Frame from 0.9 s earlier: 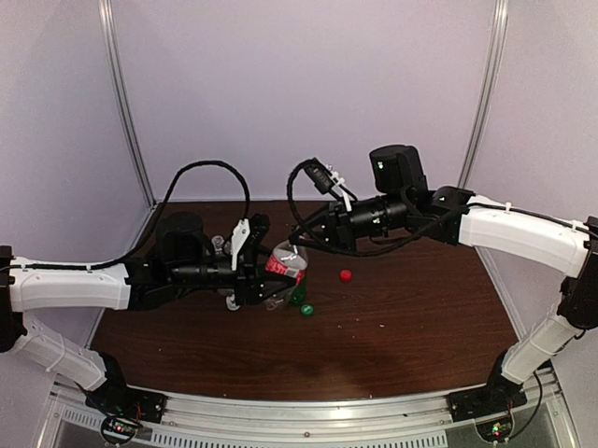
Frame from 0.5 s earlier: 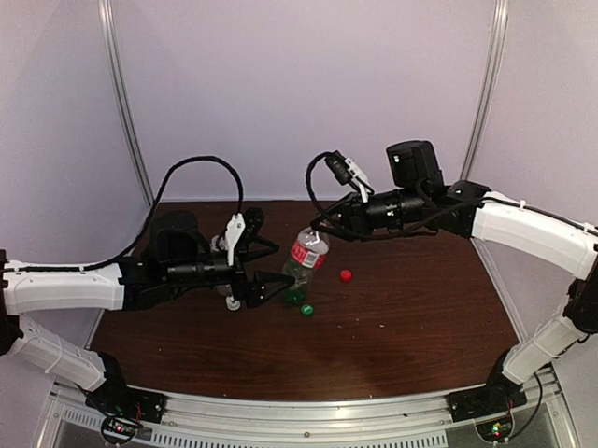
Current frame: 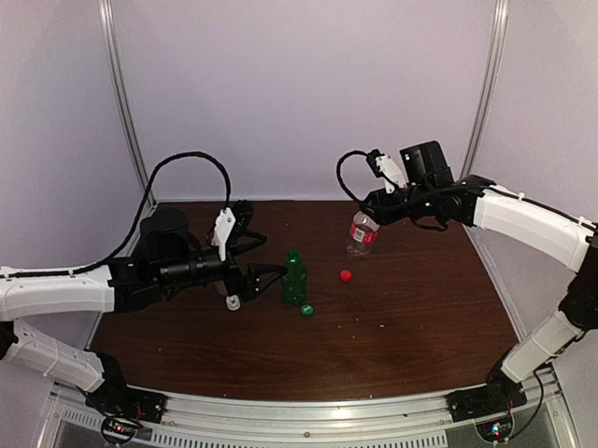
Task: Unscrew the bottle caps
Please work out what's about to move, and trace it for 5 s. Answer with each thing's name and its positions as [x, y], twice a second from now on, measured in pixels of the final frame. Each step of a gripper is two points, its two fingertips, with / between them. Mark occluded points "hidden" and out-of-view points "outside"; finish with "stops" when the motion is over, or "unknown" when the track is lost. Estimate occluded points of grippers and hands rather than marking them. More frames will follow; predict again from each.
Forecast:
clear bottle with red label: [363, 232] [368, 252] stops
robot's left gripper: [266, 239]/[286, 270] [264, 240]/[285, 270] [263, 239]/[284, 269] [261, 237]/[283, 268] [254, 237]/[278, 265] [215, 225]/[250, 245] [172, 208]/[210, 215] [162, 188]/[200, 195] [152, 192]/[190, 204] stops
robot's right gripper: [362, 208]/[372, 205] [363, 230]/[373, 226] [363, 232]/[373, 228] [365, 236]/[381, 231] [368, 225]/[395, 217] [373, 212]/[405, 204] [388, 202]/[421, 195] [407, 188]/[443, 181] [419, 192]/[455, 184] stops

